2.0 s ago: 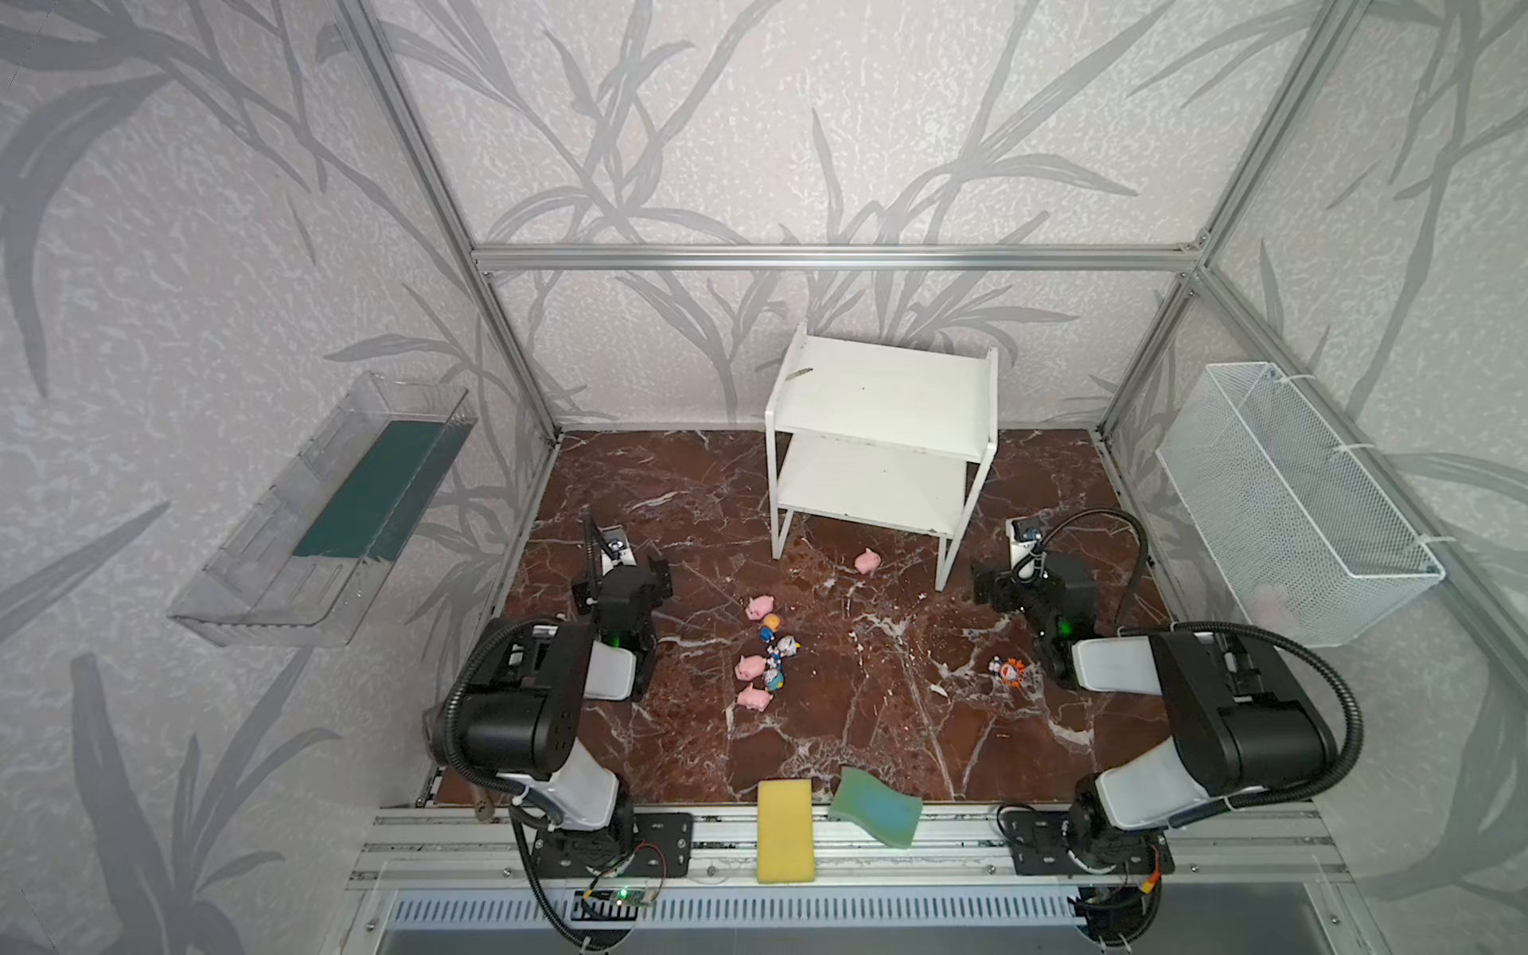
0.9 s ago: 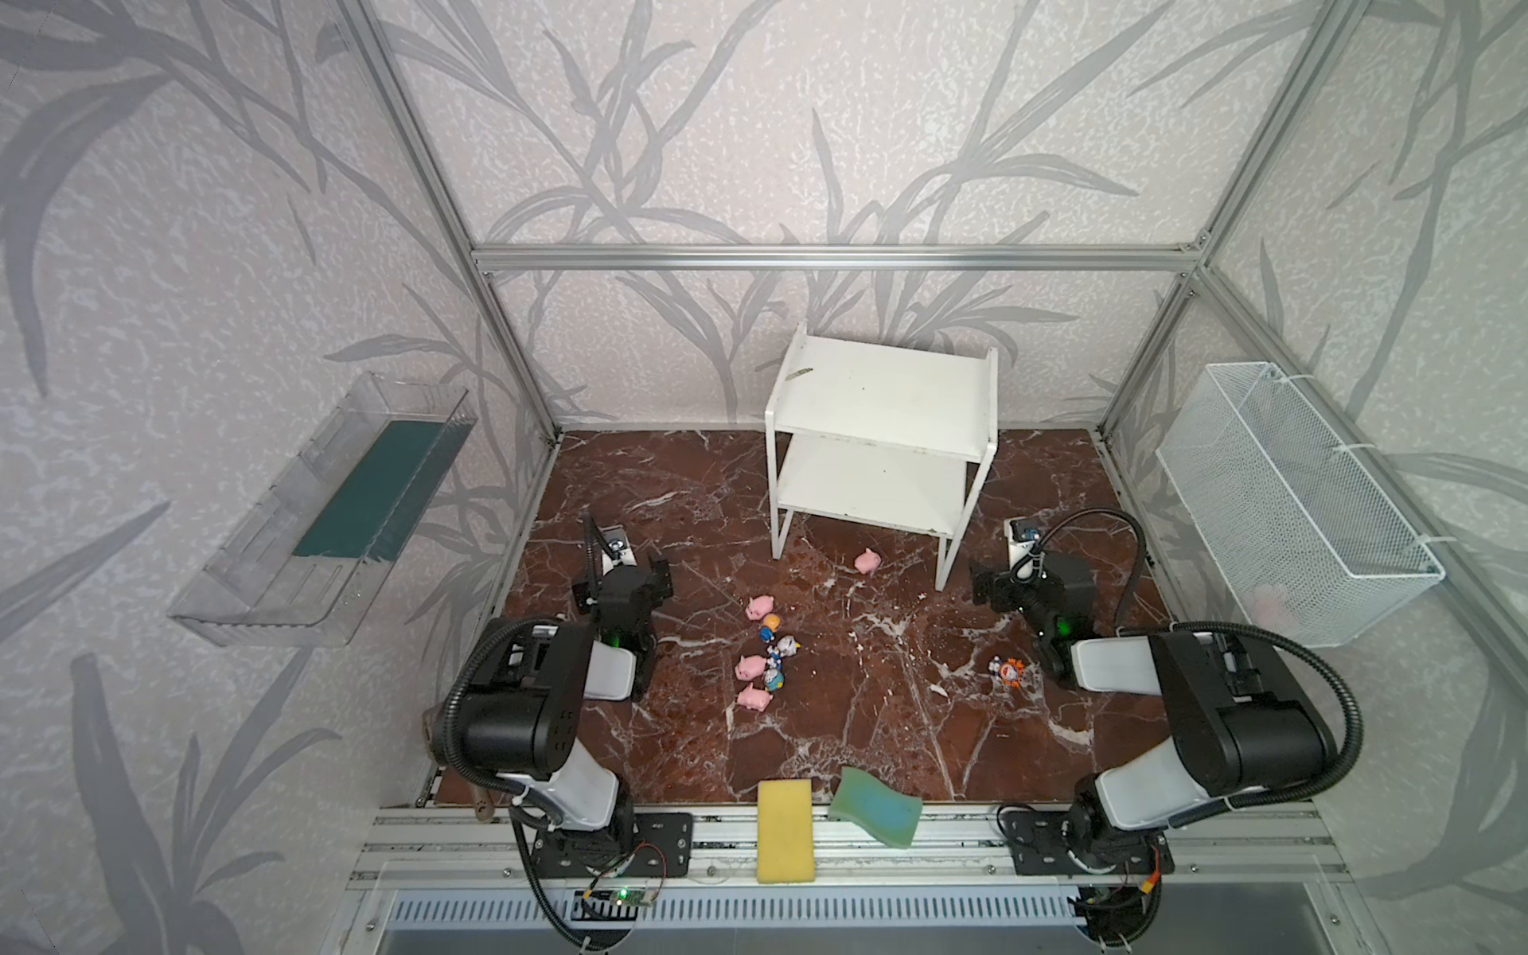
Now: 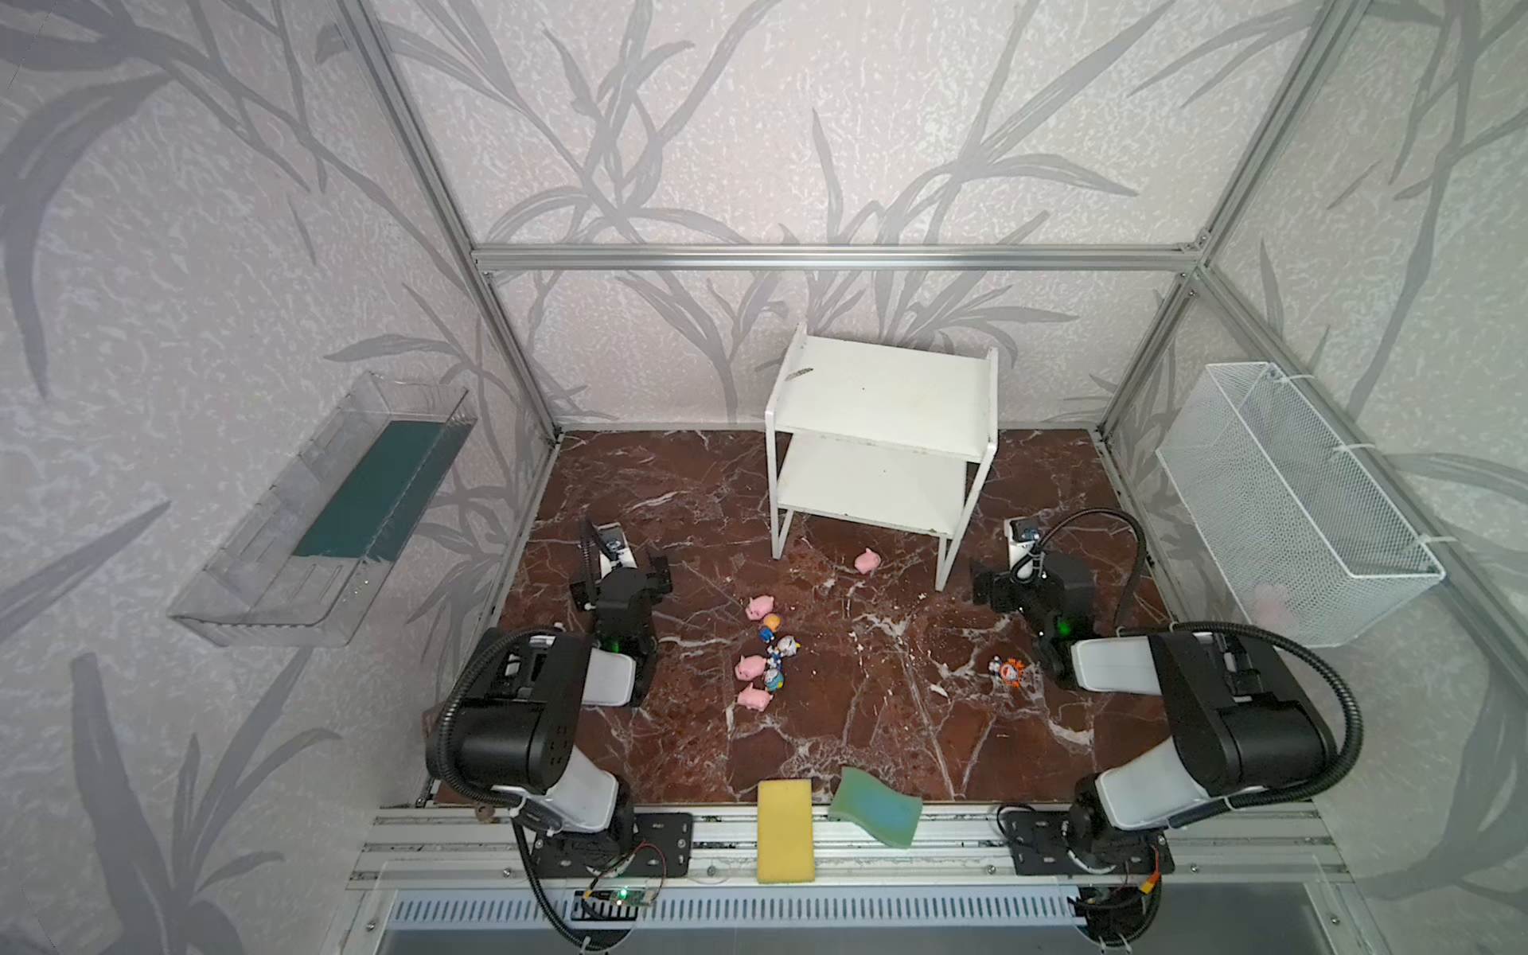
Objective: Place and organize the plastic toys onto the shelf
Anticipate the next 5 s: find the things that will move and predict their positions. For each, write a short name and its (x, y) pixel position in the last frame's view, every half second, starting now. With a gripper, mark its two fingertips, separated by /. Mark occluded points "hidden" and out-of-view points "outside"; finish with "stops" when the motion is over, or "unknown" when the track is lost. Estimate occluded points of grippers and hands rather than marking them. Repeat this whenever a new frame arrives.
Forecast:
left gripper: (597, 568)/(645, 561) (610, 551)/(660, 546) (640, 560)/(689, 554) (686, 605)/(713, 583) (728, 648)/(733, 609) (753, 659)/(756, 618) (760, 645)/(763, 606) (751, 637)/(755, 599) (742, 632)/(749, 594) stops
right gripper: (977, 592)/(984, 568) (977, 592)/(984, 568) (985, 589)/(994, 565) (989, 619)/(994, 589) (966, 675)/(961, 639) (909, 725)/(891, 690) (860, 722)/(843, 688) (827, 696)/(808, 664) (821, 670)/(801, 641) (821, 666)/(799, 638) (809, 676)/(788, 649)

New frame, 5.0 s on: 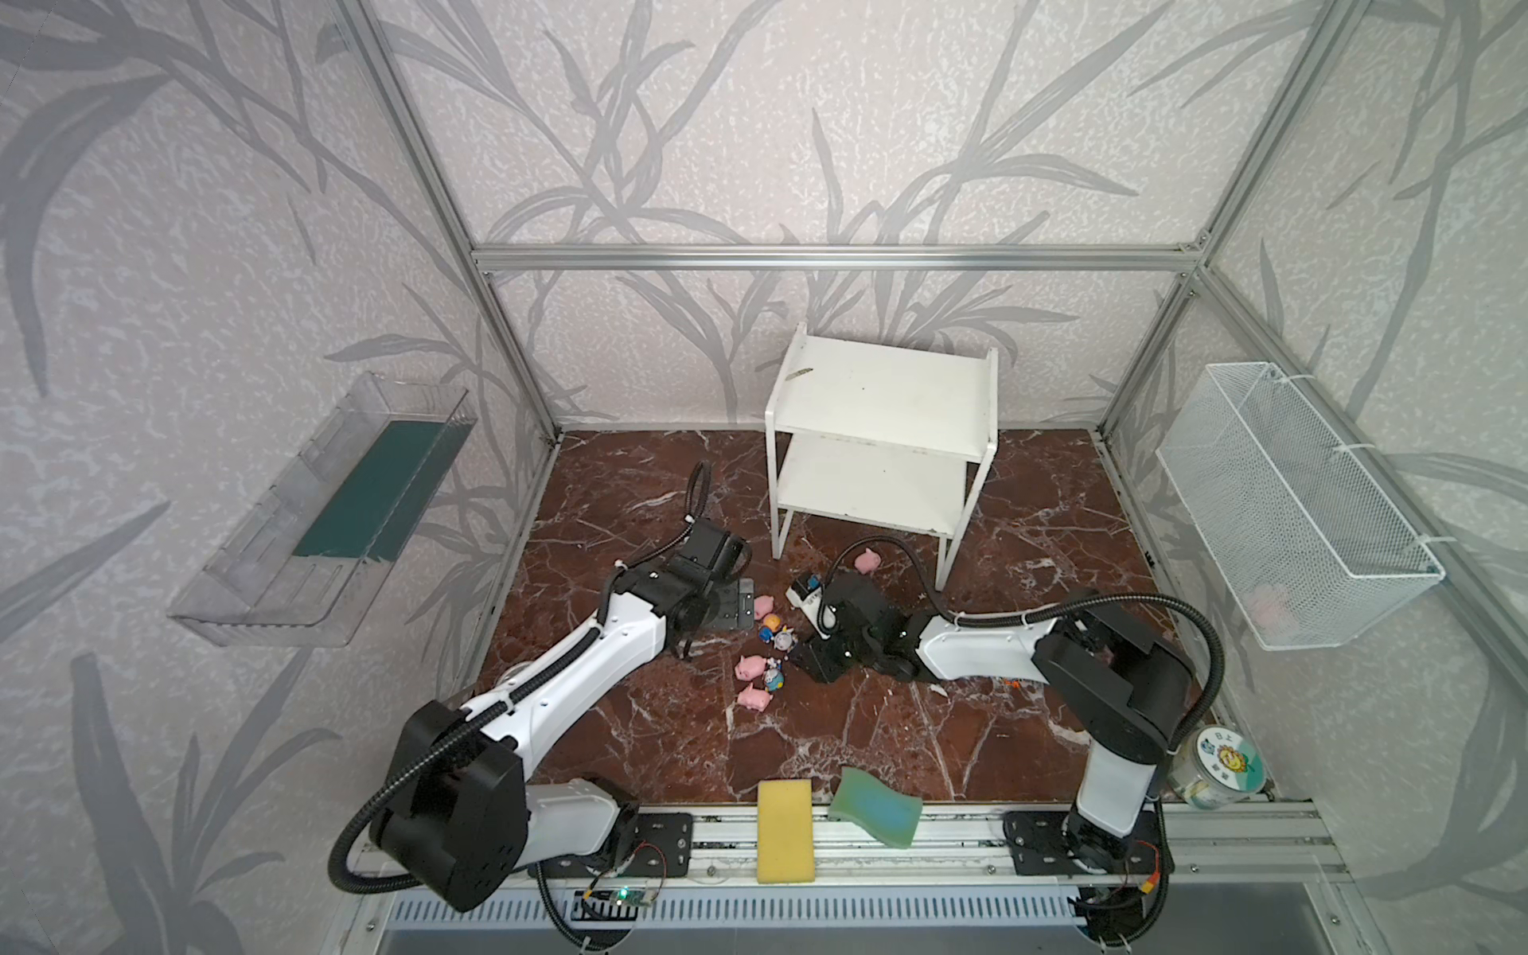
white and blue figurine: (783, 647) (782, 642) (790, 640) (812, 635) (829, 644) (843, 652) hidden hidden hidden hidden hidden
left gripper: (740, 628)/(747, 590) (739, 628)/(746, 590) (748, 629)/(751, 592) (773, 633)/(773, 597) (787, 634)/(791, 602) (802, 644)/(810, 615) (829, 670)/(845, 643) (844, 688)/(862, 659) stops
right gripper: (809, 676)/(788, 649) (794, 666)/(782, 642) (801, 661)/(790, 642) (826, 661)/(814, 642) (846, 664)/(834, 641) (870, 673)/(856, 643) (911, 690)/(893, 655) (923, 699)/(906, 661) stops

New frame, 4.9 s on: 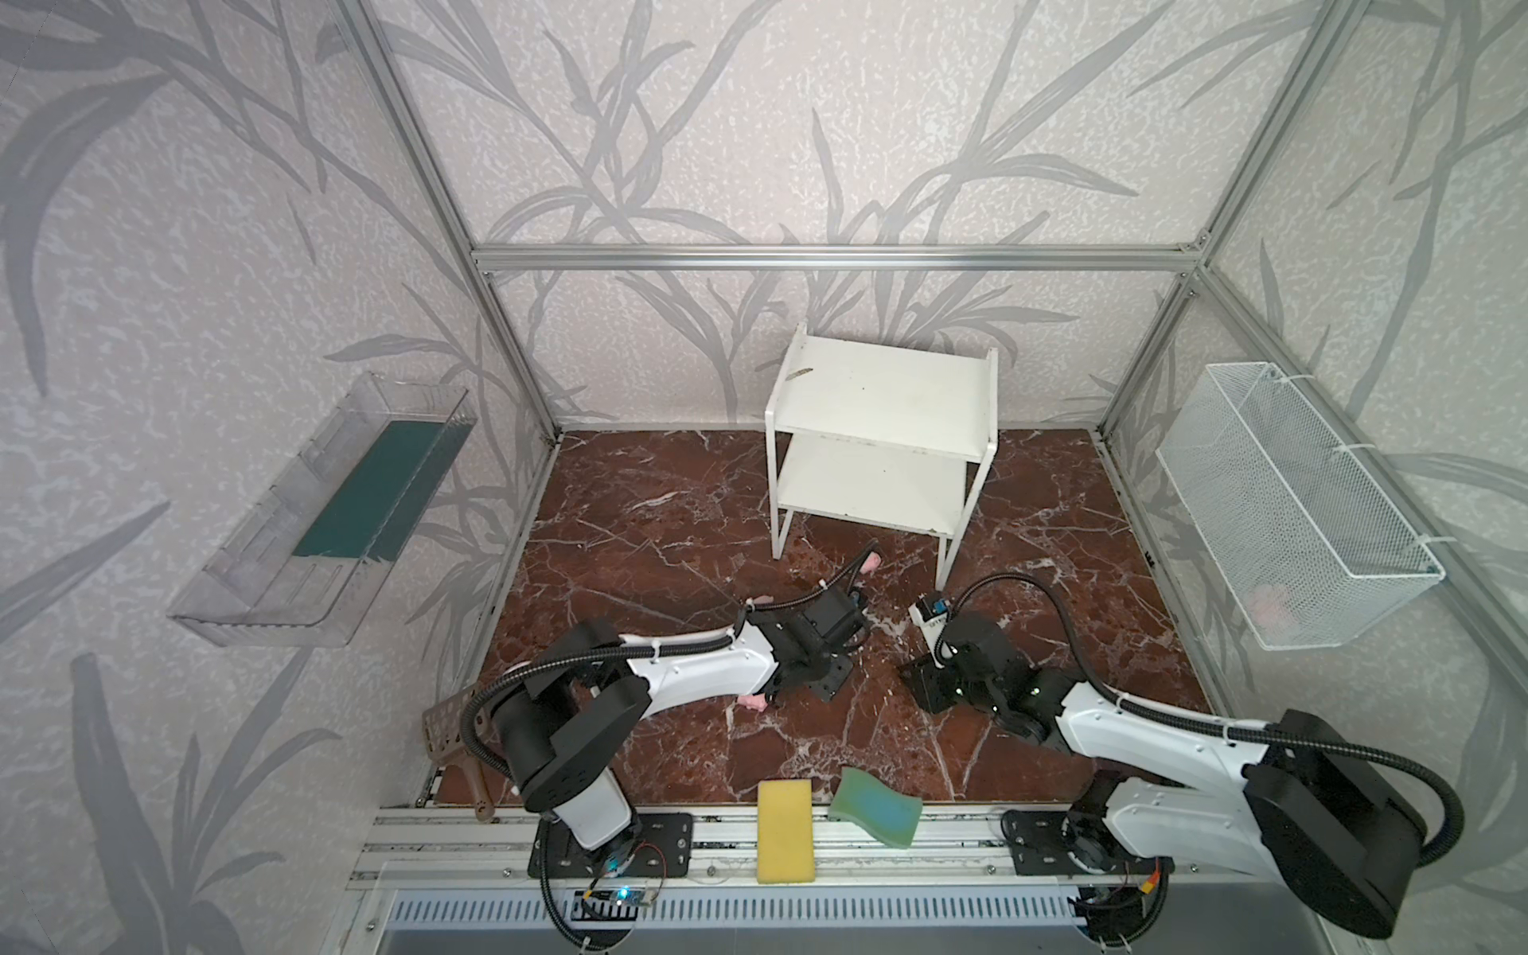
left gripper: (831, 690)/(850, 661) (876, 700)/(891, 671) (910, 754)/(922, 726) (831, 685)/(848, 654) (805, 671)/(814, 635) (786, 657)/(793, 618) (781, 657)/(788, 616) stops
right gripper: (919, 704)/(902, 668) (926, 700)/(914, 661) (953, 688)/(941, 649) (936, 692)/(919, 657) (876, 690)/(857, 659) (859, 678)/(845, 645) (848, 683)/(838, 654) (837, 674)/(828, 650) (827, 668)/(817, 647) stops

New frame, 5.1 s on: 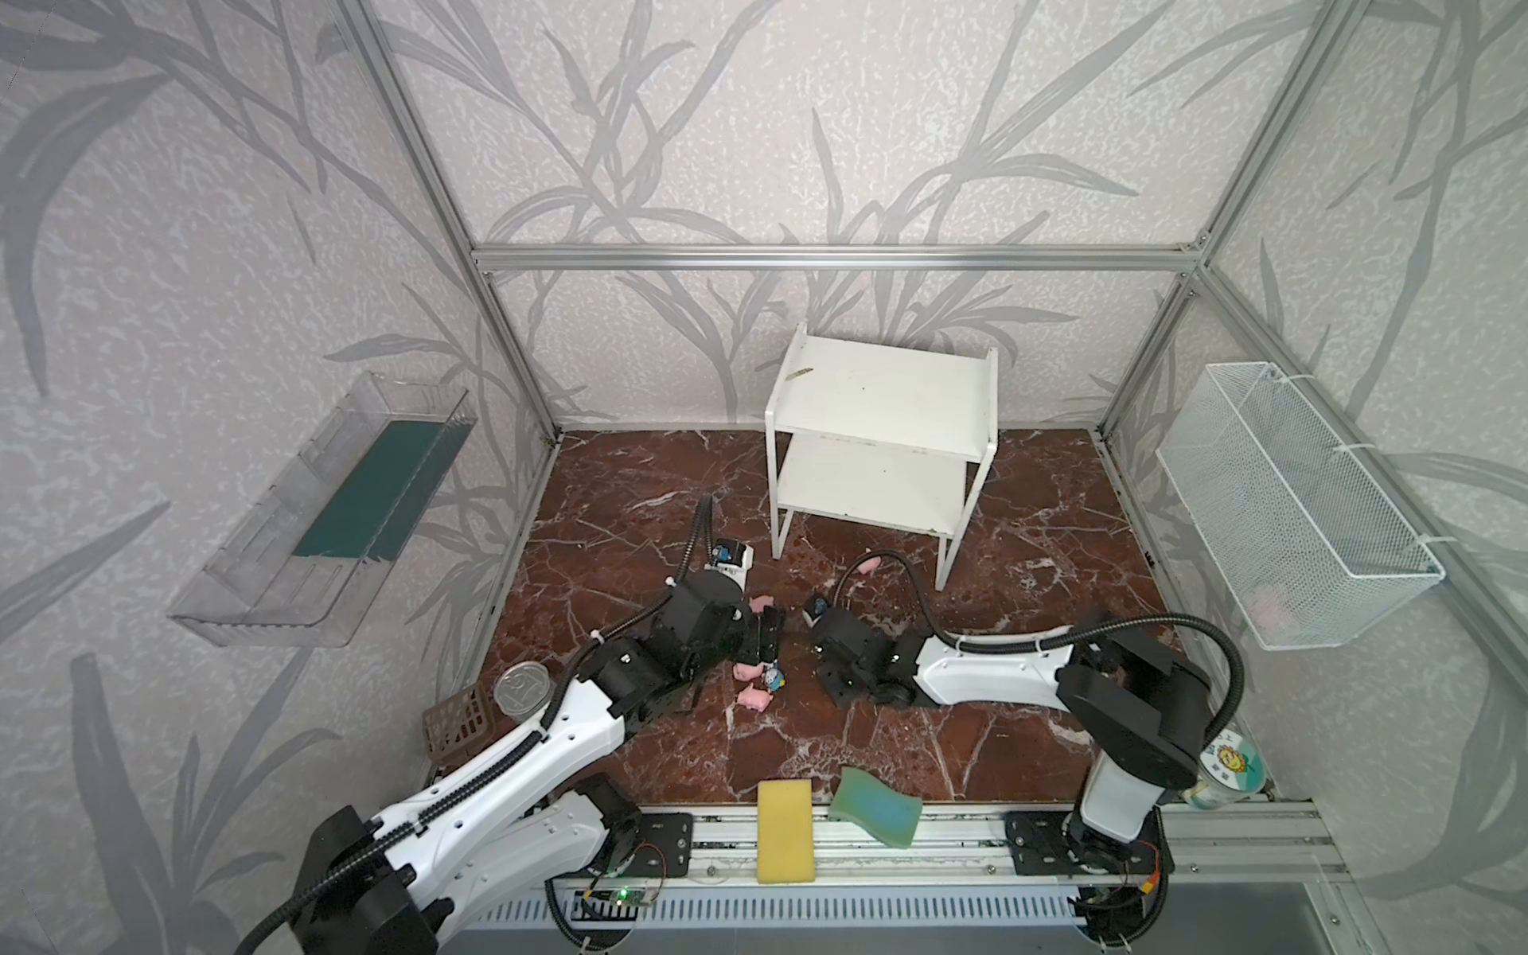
left gripper: (773, 657)/(781, 616) (797, 667)/(813, 635) (818, 671)/(836, 645) (827, 670)/(845, 647) (830, 667)/(846, 647) (832, 663)/(846, 646) (825, 659)/(836, 642) (834, 655)/(844, 637) (879, 655)/(891, 639) (931, 673)/(938, 657) (953, 681)/(960, 665)
right gripper: (828, 688)/(819, 666) (847, 679)/(839, 661) (848, 677)/(842, 660) (844, 678)/(839, 661) (845, 675)/(842, 658) (845, 671)/(847, 653) (851, 680)/(852, 661) (885, 695)/(878, 668) (944, 694)/(933, 653) (984, 692)/(977, 649) (993, 700)/(986, 657)

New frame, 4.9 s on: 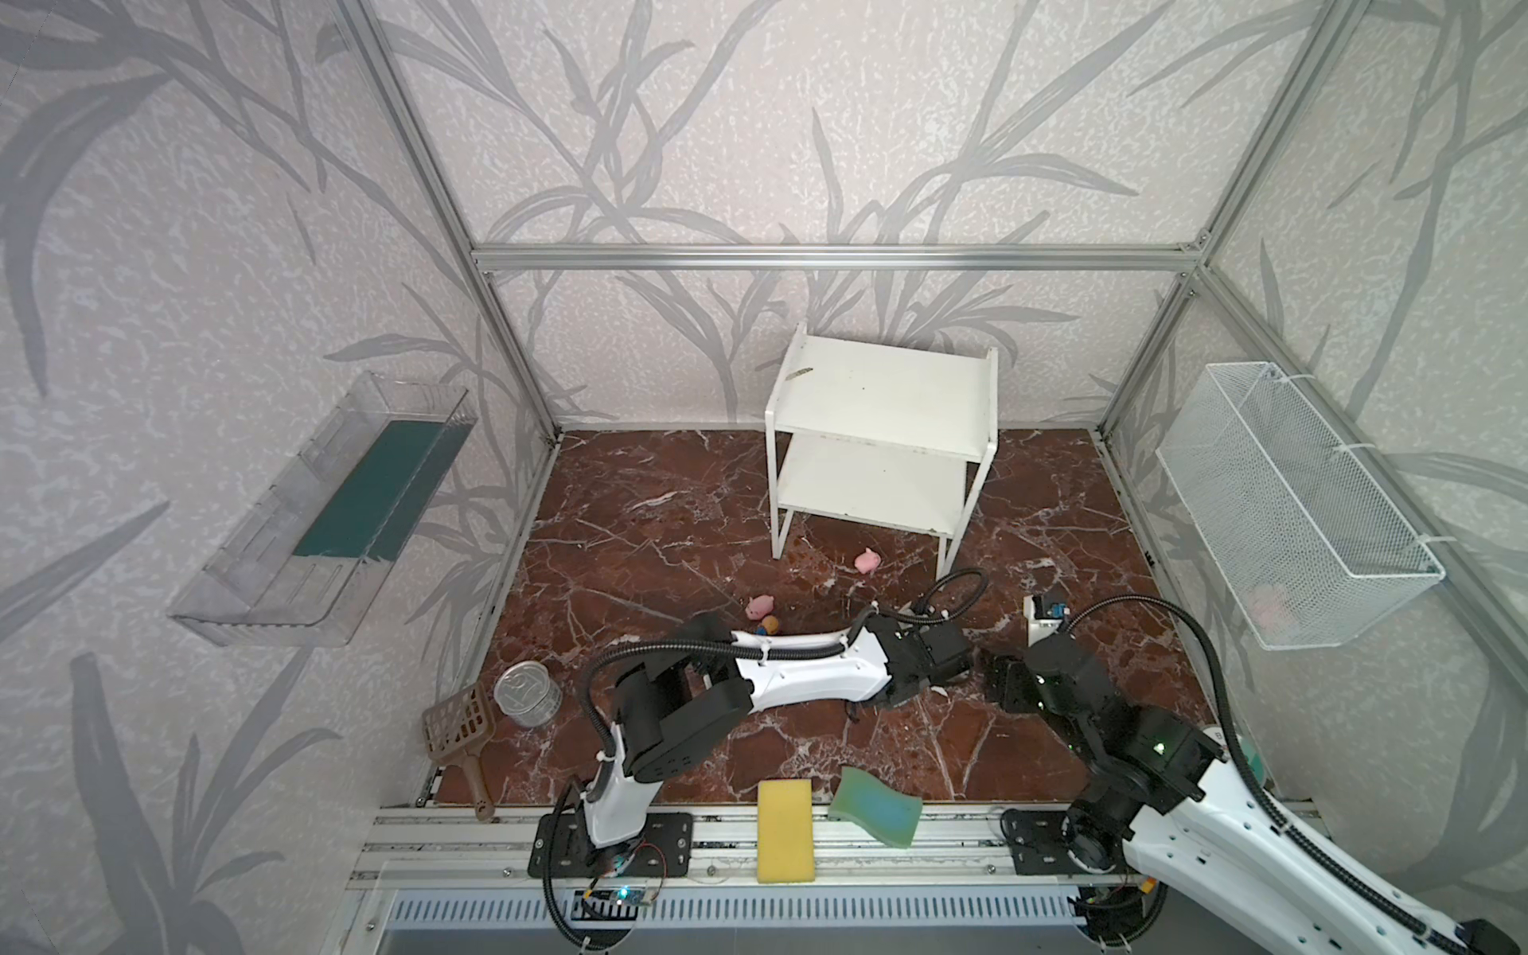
left gripper: (950, 680)/(957, 664) (964, 685)/(971, 668) (928, 679)/(936, 659) (872, 669)/(880, 643) (815, 658)/(824, 627) (800, 656)/(809, 622) (833, 669)/(846, 635) (852, 671)/(867, 635) (819, 664)/(833, 623) stops
right gripper: (991, 700)/(984, 657) (1002, 704)/(995, 661) (972, 700)/(966, 662) (929, 694)/(922, 663) (886, 688)/(877, 663) (881, 679)/(871, 658) (910, 681)/(899, 657) (914, 692)/(900, 666) (876, 678)/(867, 652) stops

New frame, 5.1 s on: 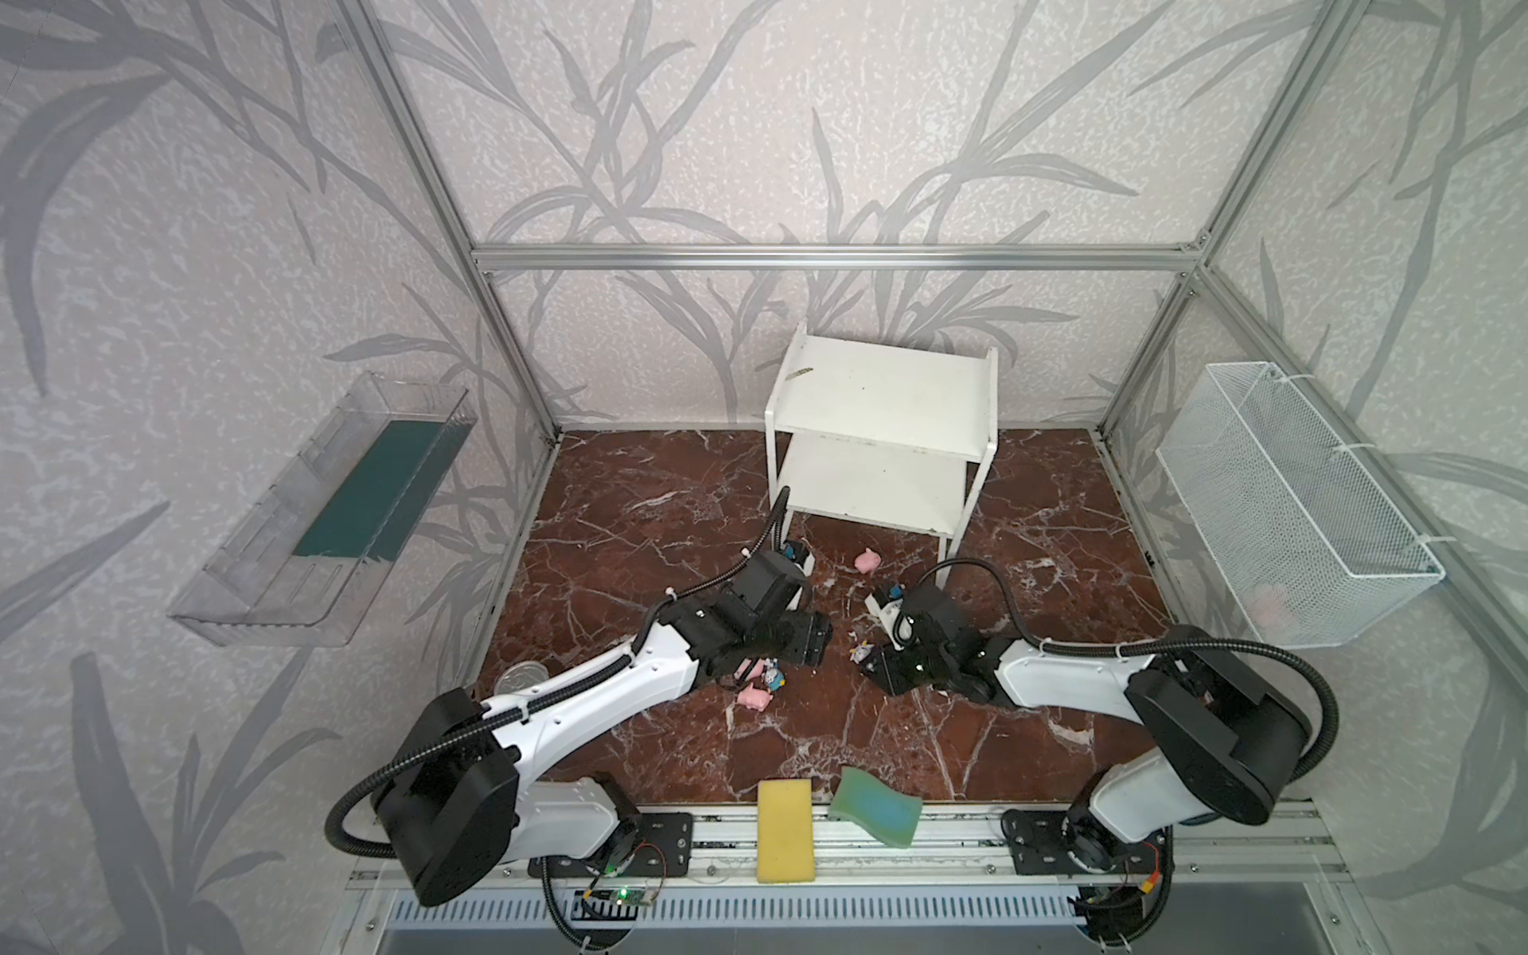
white and blue figurine: (862, 654) (855, 645) (850, 642) (850, 642) (857, 626) (866, 606) (881, 597) hidden hidden hidden hidden
left gripper: (817, 661)/(828, 626) (836, 668)/(855, 640) (840, 661)/(859, 637) (842, 655)/(857, 637) (850, 639)/(864, 622) (859, 620)/(873, 603) (874, 611)/(888, 594) (910, 571)/(924, 554) (922, 547)/(936, 530) (920, 540)/(935, 524) (919, 534)/(934, 517)
right gripper: (869, 676)/(859, 657) (862, 666)/(857, 649) (862, 661)/(862, 645) (860, 663)/(866, 643) (875, 667)/(891, 641) (895, 671)/(922, 639) (905, 680)/(941, 647) (936, 683)/(964, 666) (948, 676)/(984, 661) stops

